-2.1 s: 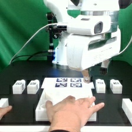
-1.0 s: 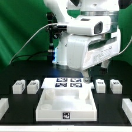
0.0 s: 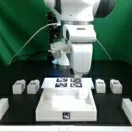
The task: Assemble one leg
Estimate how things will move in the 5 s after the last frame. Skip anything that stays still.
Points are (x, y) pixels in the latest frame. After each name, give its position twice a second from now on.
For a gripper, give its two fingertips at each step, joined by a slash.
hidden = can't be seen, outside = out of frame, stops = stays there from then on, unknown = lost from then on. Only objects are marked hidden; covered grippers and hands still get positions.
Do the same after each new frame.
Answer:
white square tabletop: (66, 105) (66, 105) (66, 105) (70, 106) (72, 107) (74, 107) (92, 111) (99, 113) (101, 113) stops
gripper: (77, 83)/(73, 75) (70, 91)/(68, 82) (67, 97)/(66, 88) (67, 94)/(66, 91) (67, 93)/(67, 92) (69, 93)/(69, 92) (88, 99)/(88, 99) (95, 101)/(95, 100) (95, 103)/(94, 99) (96, 107)/(94, 95) (96, 107)/(93, 95)

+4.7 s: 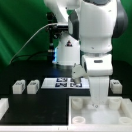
gripper: (96, 107)/(93, 95) (96, 107)/(93, 95) (100, 94)/(106, 86) (101, 92)/(117, 86) (112, 88)/(130, 86) (113, 84)/(131, 82) (112, 83)/(130, 81) (112, 86)/(129, 85) (111, 88)/(127, 86) (115, 87)/(123, 87) (115, 87)/(123, 87)

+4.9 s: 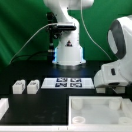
white table leg with tags: (118, 86) (118, 86) (118, 86) (118, 85) (118, 76) (116, 68) (111, 69) (109, 73) (114, 85) (122, 92) (127, 98)
gripper: (115, 87)/(123, 87) (115, 87)/(123, 87) (115, 87)/(123, 87) (115, 87)/(123, 87) (115, 73)/(124, 72) (114, 69)/(123, 68) (105, 59)/(116, 58) (102, 64)/(112, 63) (109, 82)/(121, 81) (118, 87)/(129, 85) (120, 95)/outside

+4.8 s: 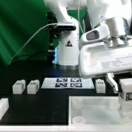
white table leg with tags: (127, 97) (127, 99) (126, 102) (126, 105) (125, 104) (124, 104) stops
gripper: (121, 92)/outside (120, 96)/outside (121, 98)/outside (120, 101)/(131, 99) (119, 101)/(131, 99) (111, 103)/outside (111, 103)/outside (112, 98)/outside (111, 88)/outside (107, 94)/outside (111, 101)/outside

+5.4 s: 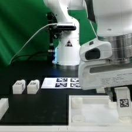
white table leg with tags: (124, 104) (125, 104) (126, 105) (127, 106) (127, 106) (127, 106) (127, 106) (126, 106) stops
gripper: (117, 101)/outside (121, 100)/outside (126, 101)/(131, 106) (125, 99)/outside (121, 94)/outside (118, 102)/outside (122, 103)/outside (123, 103)/outside (125, 103)/(131, 108) (118, 102)/outside (114, 104)/outside

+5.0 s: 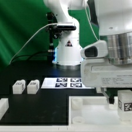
gripper: (114, 104)/outside (118, 105)/outside (119, 105)/outside (119, 103)/(125, 107) (125, 101)/(131, 107) (116, 101)/outside (116, 101)/outside (122, 101)/outside (125, 101)/(131, 106) (126, 100)/outside (117, 101)/outside

